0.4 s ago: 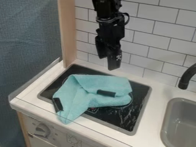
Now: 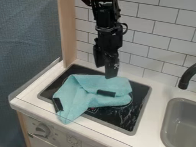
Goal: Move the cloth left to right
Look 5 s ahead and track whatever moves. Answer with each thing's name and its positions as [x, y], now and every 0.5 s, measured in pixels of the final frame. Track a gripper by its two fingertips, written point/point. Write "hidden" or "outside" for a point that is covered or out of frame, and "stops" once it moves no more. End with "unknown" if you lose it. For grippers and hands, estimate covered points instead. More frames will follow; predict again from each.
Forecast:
light blue cloth: [89, 95] [89, 95] [89, 95] [89, 94] [87, 94] [88, 92] [94, 90] [100, 89] [106, 91] [111, 96] [113, 99]
black robot gripper: [100, 67]/[111, 78] [98, 75]/[113, 84] [97, 83]/[114, 90] [94, 90]/[115, 95] [91, 91]/[111, 95] [92, 89]/[111, 95] [98, 90]/[111, 96] [103, 92]/[111, 97] [109, 95]/[114, 101] [113, 100]/[119, 107] [116, 94]/[123, 104]

